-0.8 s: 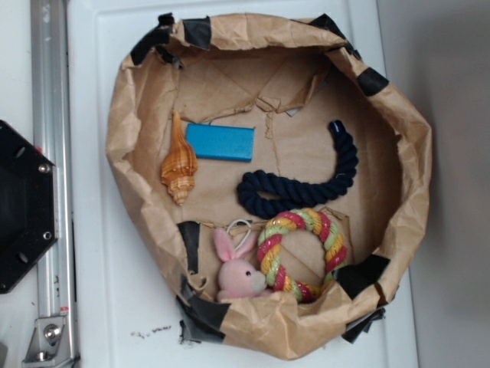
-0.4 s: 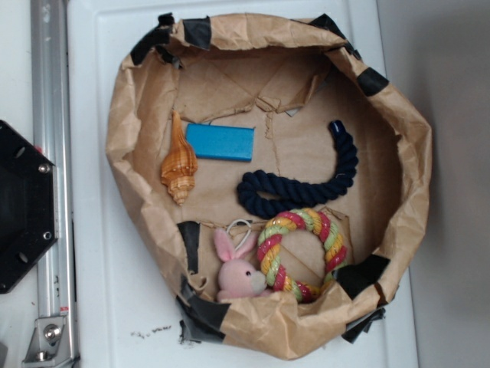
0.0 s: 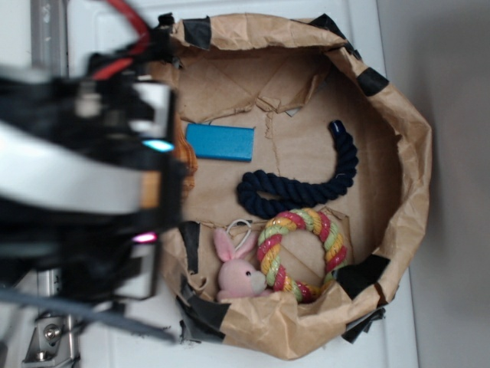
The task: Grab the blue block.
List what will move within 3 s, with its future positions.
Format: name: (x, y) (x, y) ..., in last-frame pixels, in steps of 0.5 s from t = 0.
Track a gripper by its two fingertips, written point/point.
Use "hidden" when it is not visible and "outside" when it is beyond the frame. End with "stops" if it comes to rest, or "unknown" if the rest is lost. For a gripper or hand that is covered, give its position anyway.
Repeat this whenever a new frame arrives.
blue rectangular block: (220, 143) (220, 143) (220, 143) (220, 143) (220, 143) (213, 142) (210, 142)
orange spiral seashell: (178, 163) (178, 163) (178, 163) (178, 163) (178, 163) (172, 162) (168, 162)
robot's right gripper: (154, 115)/(147, 232) (273, 103)/(255, 186) (246, 57)/(227, 133) (239, 74)/(227, 141) (220, 99)/(224, 161) (217, 98)/(221, 145) (207, 92)/(214, 141)

